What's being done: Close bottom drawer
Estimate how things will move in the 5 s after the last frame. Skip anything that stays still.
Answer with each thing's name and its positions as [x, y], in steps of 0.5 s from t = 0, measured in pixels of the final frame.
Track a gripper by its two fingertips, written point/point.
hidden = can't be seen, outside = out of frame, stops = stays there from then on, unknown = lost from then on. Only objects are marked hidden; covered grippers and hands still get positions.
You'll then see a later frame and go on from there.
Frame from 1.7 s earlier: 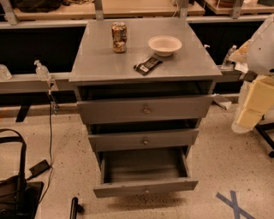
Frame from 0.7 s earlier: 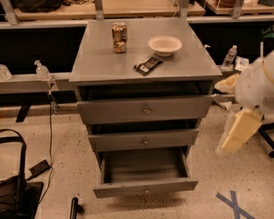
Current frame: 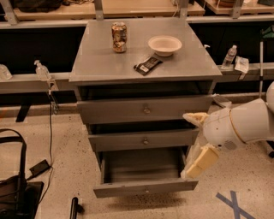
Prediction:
robot gripper: [183, 116]/[183, 176] [180, 118]/[179, 177] [176, 126]/[173, 183] [171, 137]/[167, 192] [167, 148]/[161, 200] [168, 159]/[164, 210] [168, 179]/[168, 217] [167, 191]/[168, 217] [165, 191]/[168, 217] [163, 188]/[168, 217] [162, 186]/[167, 217]

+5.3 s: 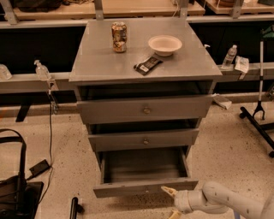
grey bottom drawer: [145, 171] [145, 171] [145, 171] [145, 170] [144, 169] [144, 168] [145, 168] [144, 166] [144, 165] stops
robot gripper: [161, 187]/[166, 217] [161, 198]/[162, 213] [162, 198]/[162, 203] [162, 193]/[162, 195] [160, 185]/[161, 187] [159, 185]/[160, 187] [158, 186]/[158, 188] [157, 184]/[157, 186] stops

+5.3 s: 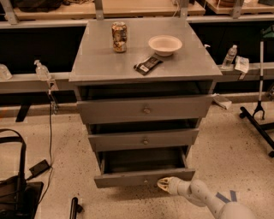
grey bottom drawer: [144, 164] [144, 164] [144, 163] [143, 161] [143, 160] [143, 159] stops
robot gripper: [158, 182]/[158, 184] [158, 183]/[158, 185] [157, 182]/[158, 184] [157, 179]/[157, 181] [157, 177]/[157, 179] [156, 176]/[157, 178] [157, 174]/[157, 176] [157, 174]/[157, 176] [158, 178]/[158, 180] [156, 177]/[157, 179] [156, 170]/[156, 172]

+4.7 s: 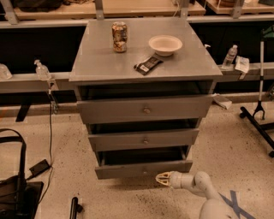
grey bottom drawer: [143, 157] [143, 156] [143, 154] [143, 154] [143, 154] [143, 153] stops
robot gripper: [156, 177]/[156, 179] [156, 169]/[156, 171] [156, 165]/[156, 166] [158, 166]/[158, 169] [155, 166]/[156, 169] [154, 165]/[155, 168] [153, 167]/[154, 169] [153, 166]/[154, 168] [154, 164]/[155, 166] [155, 163]/[155, 165] [156, 163]/[156, 165]

